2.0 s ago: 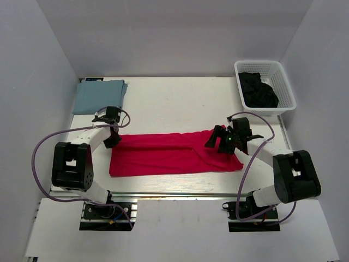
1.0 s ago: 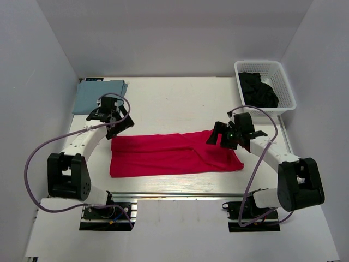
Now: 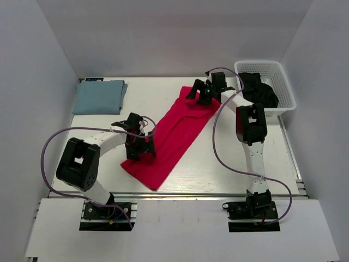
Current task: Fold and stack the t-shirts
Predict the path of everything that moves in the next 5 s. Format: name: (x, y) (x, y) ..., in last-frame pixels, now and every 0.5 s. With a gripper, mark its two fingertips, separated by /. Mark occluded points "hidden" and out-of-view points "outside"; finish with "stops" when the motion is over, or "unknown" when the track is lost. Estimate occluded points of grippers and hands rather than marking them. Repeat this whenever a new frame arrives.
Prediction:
red t-shirt: (170, 138) (179, 139) (179, 139) (180, 138) (187, 132) (191, 127) (191, 127) (191, 127) (192, 128) (194, 122) (194, 116)
robot's left gripper: (139, 162)/(156, 158) (151, 173)/(167, 172) (140, 150)/(159, 150) (134, 130)/(152, 126) (138, 135)/(155, 132) (152, 149)/(168, 151) (156, 168)/(169, 171) (165, 174)/(168, 175) (166, 176)/(166, 176) (175, 153)/(175, 153) (176, 128)/(176, 128)
robot's right gripper: (187, 98)/(197, 102) (184, 96)/(195, 98) (188, 98)/(202, 98) (185, 130)/(199, 129) (195, 108)/(208, 109) (197, 123)/(209, 122) (199, 171)/(210, 173) (201, 173)/(207, 175) (203, 176)/(203, 176) (201, 160)/(201, 160) (204, 138)/(204, 138)

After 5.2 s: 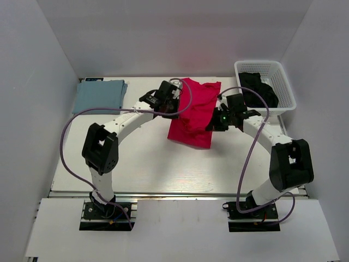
red t-shirt: (194, 114) (195, 111) (195, 110) (195, 109) stops
robot's left gripper: (177, 117)/(177, 117) (175, 107)/(175, 107) (181, 102)/(181, 102) (176, 101)/(177, 101) (167, 96)/(182, 97) (151, 122)/(167, 122) (139, 125)/(156, 126) (138, 126)/(155, 126) (156, 123)/(171, 124) (170, 125)/(177, 126) (174, 128)/(175, 128)
robot's right gripper: (206, 129)/(206, 129) (212, 117)/(212, 117) (213, 110)/(213, 110) (213, 109)/(213, 109) (209, 97)/(219, 101) (187, 116)/(197, 116) (182, 110)/(193, 109) (184, 88)/(196, 89) (200, 105)/(213, 108) (204, 126)/(215, 131) (207, 134)/(208, 134)

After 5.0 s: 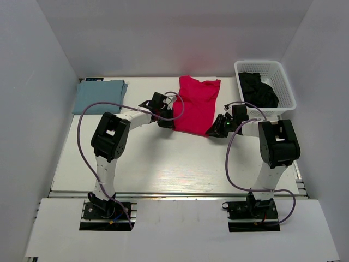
red t-shirt: (196, 106) (191, 116) (187, 131) (184, 138) (185, 139) (184, 131) (186, 124) stops
robot's left gripper: (174, 128)/(175, 128) (169, 138)/(169, 138) (164, 142)/(164, 142) (164, 138)/(164, 138) (166, 129)/(166, 129) (163, 117)/(163, 117) (170, 105)/(170, 105) (168, 101)/(181, 102) (172, 99)/(184, 102) (179, 104)/(191, 106) (175, 106)/(187, 107)
robot's right gripper: (206, 133)/(208, 134) (210, 138)/(210, 138) (209, 145)/(209, 145) (209, 142)/(209, 142) (207, 129)/(207, 129) (207, 120)/(207, 120) (209, 114)/(209, 114) (210, 110)/(217, 115) (207, 104)/(216, 106) (196, 114)/(204, 117) (197, 113)/(204, 116)

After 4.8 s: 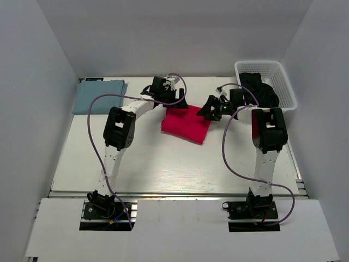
red t-shirt: (187, 124) (185, 122) (184, 121) (184, 121) (180, 119) (159, 107) (130, 90) (114, 88) (108, 93) (99, 95) (96, 96)
robot's left gripper: (175, 106)/(187, 107) (168, 102)/(182, 103) (160, 108)/(175, 108) (164, 119)/(172, 119) (168, 119)/(171, 119) (146, 94)/(149, 94) (121, 79)/(124, 80) (102, 74)/(105, 75) (93, 81)/(95, 82) (76, 87)/(91, 88) (77, 88)/(94, 88)
robot's right gripper: (197, 114)/(204, 118) (199, 111)/(207, 111) (206, 124)/(217, 123) (211, 124)/(223, 123) (213, 123)/(226, 123) (215, 123)/(228, 122) (214, 124)/(227, 123) (211, 123)/(223, 123) (210, 121)/(222, 121) (208, 120)/(220, 121) (208, 120)/(219, 120)

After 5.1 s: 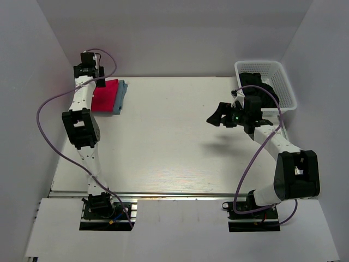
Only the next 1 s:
robot's left gripper: (81, 86)/(99, 86) (138, 100)/(156, 101) (147, 121)/(165, 124)
robot's right gripper: (208, 120)/(219, 120) (208, 130)/(219, 129) (210, 136)/(221, 136)

